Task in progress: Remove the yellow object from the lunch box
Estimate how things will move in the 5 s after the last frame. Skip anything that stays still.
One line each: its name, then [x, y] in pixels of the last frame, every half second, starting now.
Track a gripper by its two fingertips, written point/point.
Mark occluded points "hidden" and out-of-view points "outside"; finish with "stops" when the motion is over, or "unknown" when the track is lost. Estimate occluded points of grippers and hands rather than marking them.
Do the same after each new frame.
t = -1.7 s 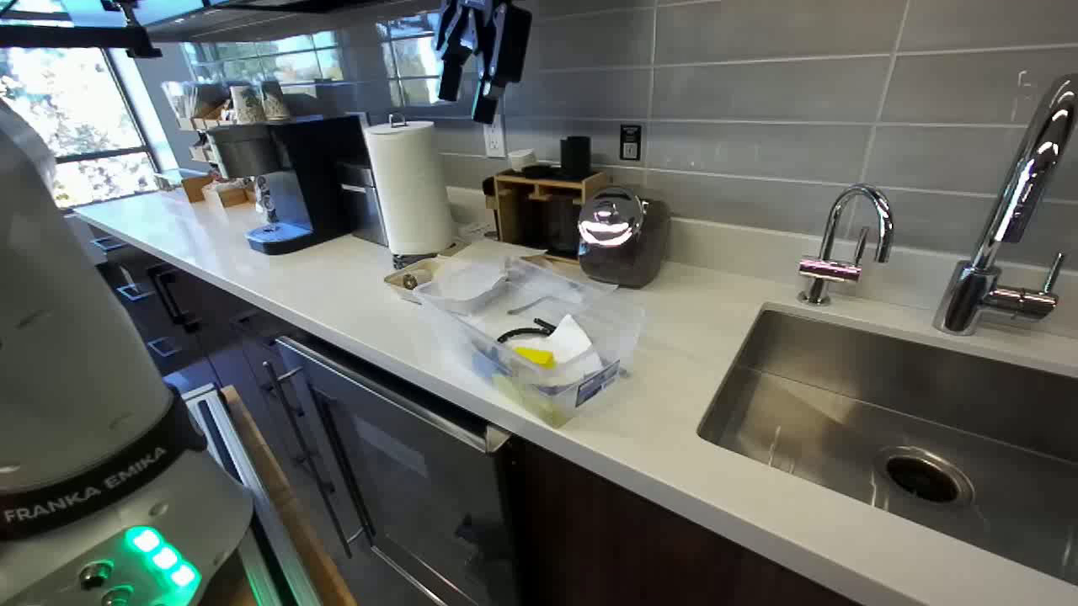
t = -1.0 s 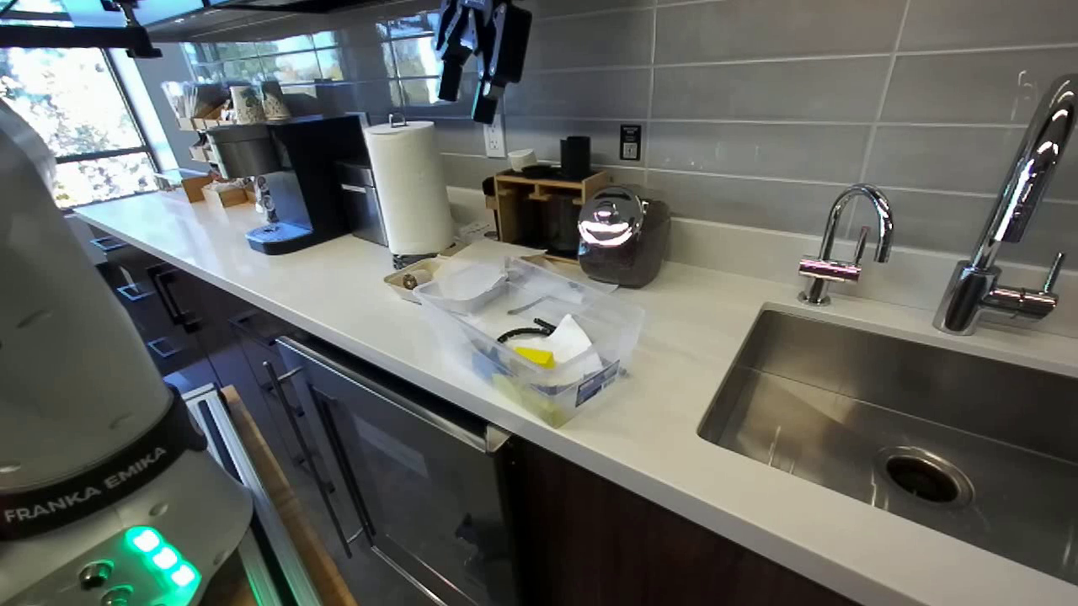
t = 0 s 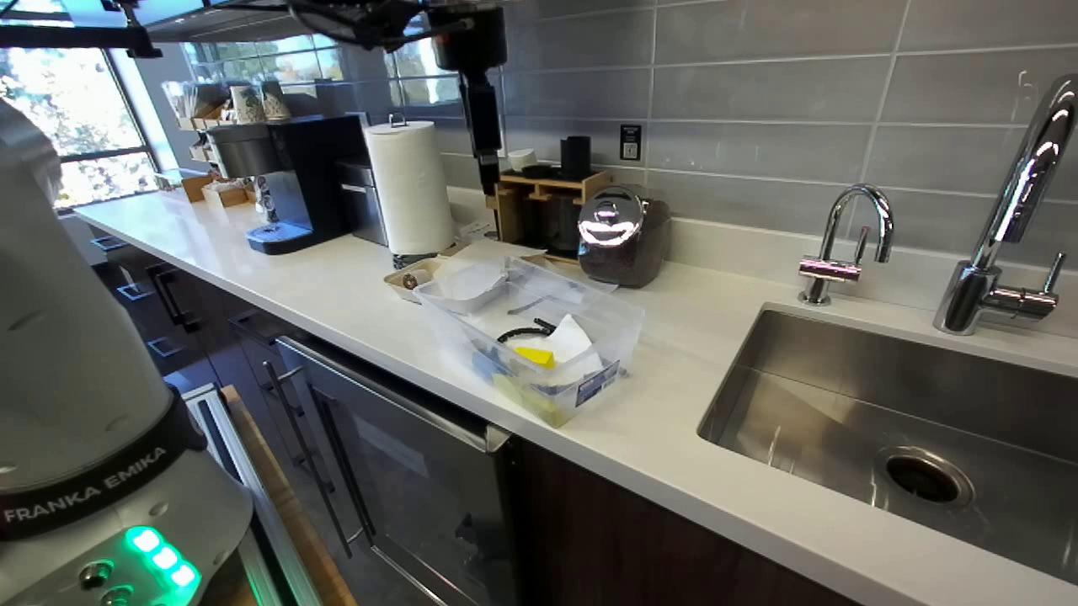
yellow block: [534, 357] [534, 357] [534, 357] [534, 357] [534, 357] [534, 357] [534, 357] [534, 357] [534, 357] [534, 356] [532, 333]
gripper: [492, 183]/[483, 159] [530, 218]/[533, 187] [534, 263]/[546, 237] [533, 268]/[546, 242] [507, 308]/[522, 280] [497, 333]/[513, 302] [500, 345]/[513, 314] [509, 345]/[513, 330] [516, 351]/[519, 334] [525, 369]/[527, 350] [527, 359]/[528, 347]

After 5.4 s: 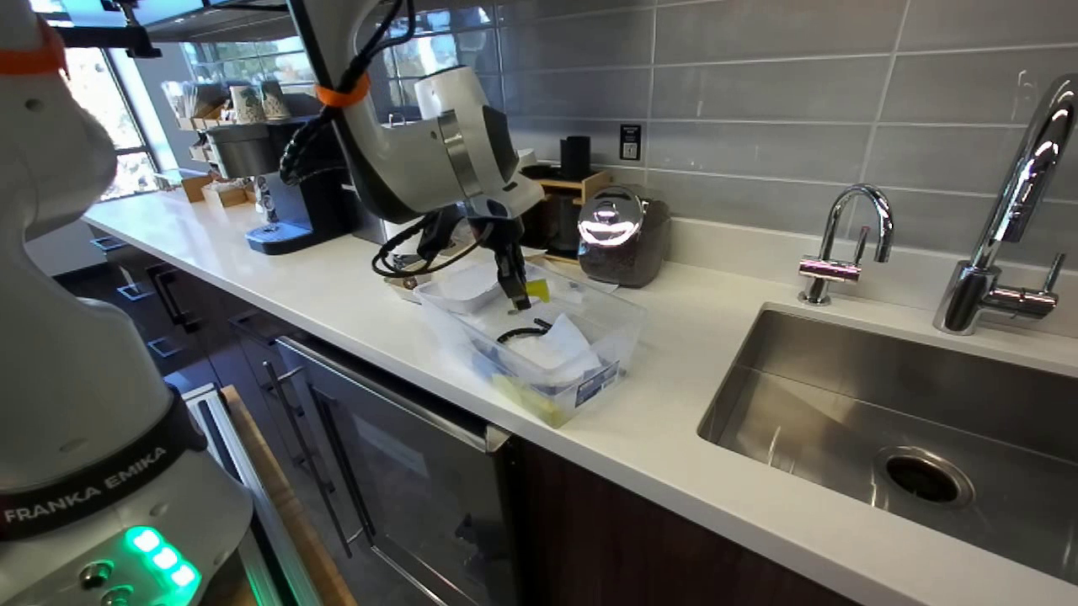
yellow block: [529, 290] [507, 250] [474, 236] [449, 238] [424, 242] [420, 254] [450, 253] [459, 258] stops
gripper: [526, 308]/[525, 297] [507, 260]/[506, 251] [466, 249]/[461, 241] [454, 248]/[449, 240] [420, 251]/[411, 243] [429, 259]/[416, 254] [458, 257]/[444, 254] [472, 265]/[458, 262] stops

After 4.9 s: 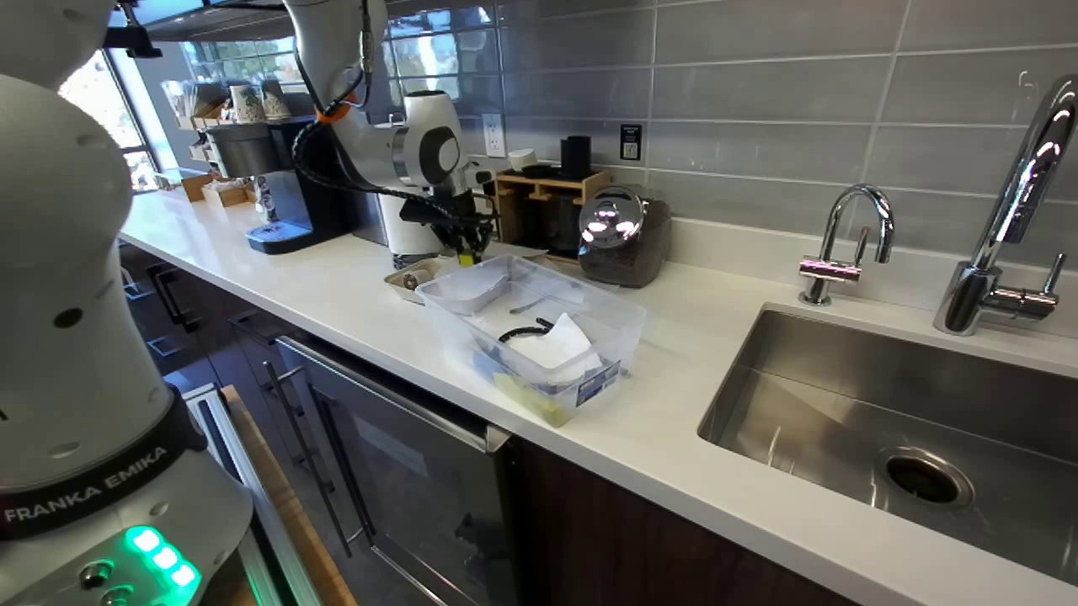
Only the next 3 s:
gripper: [478, 262]/[466, 261] [479, 258]/[466, 258] [478, 259]/[465, 258] [484, 255]/[455, 252] [487, 244]/[460, 234] [517, 196]/[487, 182] [488, 177]/[453, 164]

